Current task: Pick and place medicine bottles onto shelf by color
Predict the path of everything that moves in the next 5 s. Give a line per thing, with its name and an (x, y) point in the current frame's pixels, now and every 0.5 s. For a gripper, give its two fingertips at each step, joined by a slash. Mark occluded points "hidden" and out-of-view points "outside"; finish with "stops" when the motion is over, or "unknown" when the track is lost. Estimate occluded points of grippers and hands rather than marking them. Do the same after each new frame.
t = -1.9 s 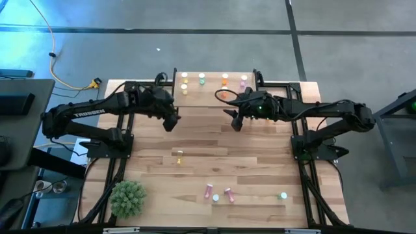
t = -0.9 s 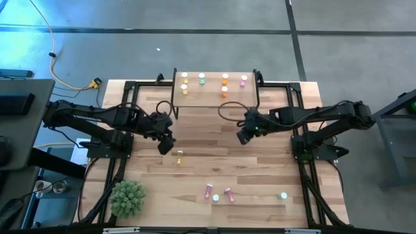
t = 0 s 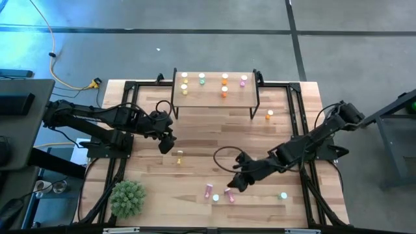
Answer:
pink medicine bottle: (229, 195) (229, 195) hidden hidden hidden hidden hidden hidden (214, 166) (206, 143) (207, 125)
robot's left gripper: (172, 131)/(176, 138) (173, 129)/(177, 137) (173, 129)/(176, 137) (173, 129)/(176, 137) (173, 130)/(176, 137) (173, 130)/(176, 137) (173, 130)/(176, 137) (173, 135)/(176, 142) (179, 140)/(180, 148) (189, 136)/(189, 145) (199, 121)/(199, 130)
robot's right gripper: (228, 186)/(231, 183) (227, 185)/(230, 181) (234, 195)/(238, 190) (229, 197)/(234, 192) (228, 198)/(234, 193) (230, 197)/(236, 192) (229, 201)/(235, 197) (229, 195)/(231, 193) (213, 174)/(215, 171) (203, 149)/(204, 146) (205, 127)/(205, 123)

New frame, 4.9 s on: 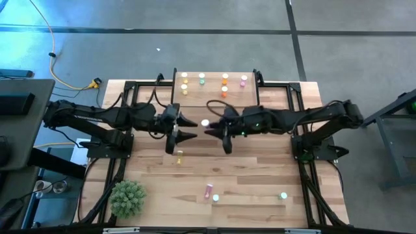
pink medicine bottle: (207, 126) (205, 118) (202, 115) (200, 115) (200, 115) (200, 115) (200, 112) (200, 107) (202, 104) (205, 103) (205, 103)
robot's left gripper: (198, 126)/(197, 135) (200, 109)/(200, 118) (200, 109)/(200, 118) (200, 109)/(200, 117) (202, 112)/(202, 117) (203, 113)/(203, 117) (203, 110)/(203, 114) (201, 103)/(202, 107) (203, 100)/(204, 103) stops
robot's right gripper: (205, 131)/(205, 128) (204, 120)/(204, 116) (198, 121)/(199, 117) (197, 120)/(198, 116) (197, 121)/(197, 117) (197, 121)/(197, 117) (198, 119)/(199, 112) (209, 111)/(212, 104) (215, 84)/(218, 76) (214, 90)/(215, 81) (206, 100)/(206, 92)

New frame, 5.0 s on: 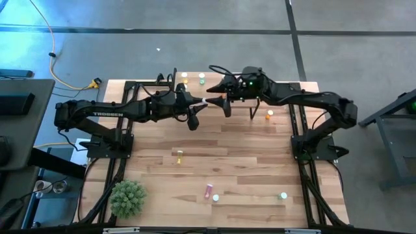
pink medicine bottle: (205, 103) (206, 103) (206, 102) (206, 101) (213, 93) (231, 85) (242, 90) stops
robot's left gripper: (206, 101)/(207, 105) (206, 101)/(207, 105) (206, 101)/(207, 104) (205, 100)/(207, 105) (203, 96)/(207, 104) (201, 92)/(205, 101) stops
robot's right gripper: (206, 100)/(206, 92) (203, 105)/(203, 97) (203, 103)/(203, 99) (203, 102)/(203, 98) (209, 92)/(211, 88) (232, 74)/(235, 70) (240, 89)/(243, 86) (241, 91)/(243, 88) stops

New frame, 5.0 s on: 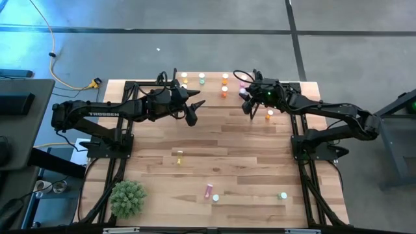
robot's left gripper: (200, 92)/(205, 101) (200, 92)/(205, 101) (200, 92)/(205, 101) (194, 103)/(199, 110) (180, 122)/(185, 128) (172, 134)/(177, 140) (171, 142)/(175, 148) (181, 140)/(184, 147) (188, 134)/(191, 142) (188, 127)/(193, 134) (189, 130)/(192, 137)
robot's right gripper: (239, 94)/(243, 89) (239, 93)/(243, 88) (241, 89)/(245, 85) (242, 91)/(246, 86) (242, 93)/(246, 87) (242, 94)/(247, 89) (239, 108)/(243, 103) (240, 120)/(243, 113) (240, 136)/(241, 128) (229, 154)/(228, 145) (220, 179)/(217, 170)

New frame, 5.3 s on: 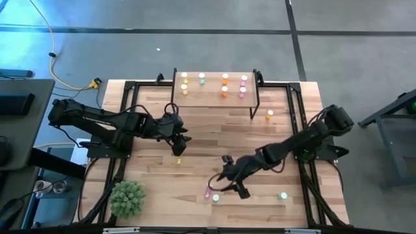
green medicine bottle: (216, 198) (216, 198) (216, 198) (216, 198) (216, 198) (213, 193) (207, 174) (201, 141) (199, 107) (201, 86) (202, 86)
robot's left gripper: (187, 131)/(191, 138) (188, 132)/(191, 139) (187, 132)/(191, 139) (187, 132)/(190, 139) (187, 132)/(190, 139) (185, 129)/(188, 136) (178, 115)/(182, 123) (173, 102)/(178, 109) (168, 89)/(174, 95) (166, 85)/(172, 91) (165, 85)/(172, 90)
robot's right gripper: (221, 191)/(217, 182) (219, 199)/(215, 190) (217, 202)/(213, 193) (217, 203)/(212, 195) (216, 202)/(213, 197) (213, 201)/(210, 196) (204, 175)/(204, 170) (199, 140)/(200, 135) (195, 104)/(198, 100) (199, 83)/(202, 79) (199, 89)/(201, 84)

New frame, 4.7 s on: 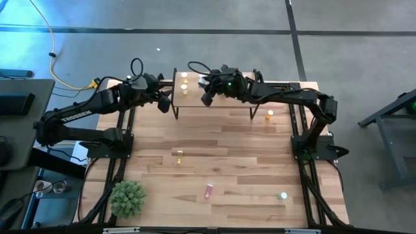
robot's right gripper: (199, 83)/(202, 79) (200, 88)/(202, 83) (200, 90)/(201, 86) (199, 93)/(201, 88) (199, 93)/(201, 88) (199, 93)/(201, 87) (199, 91)/(201, 85) (198, 86)/(200, 80) (199, 82)/(202, 76) (202, 109)/(205, 103) (216, 133)/(220, 127)

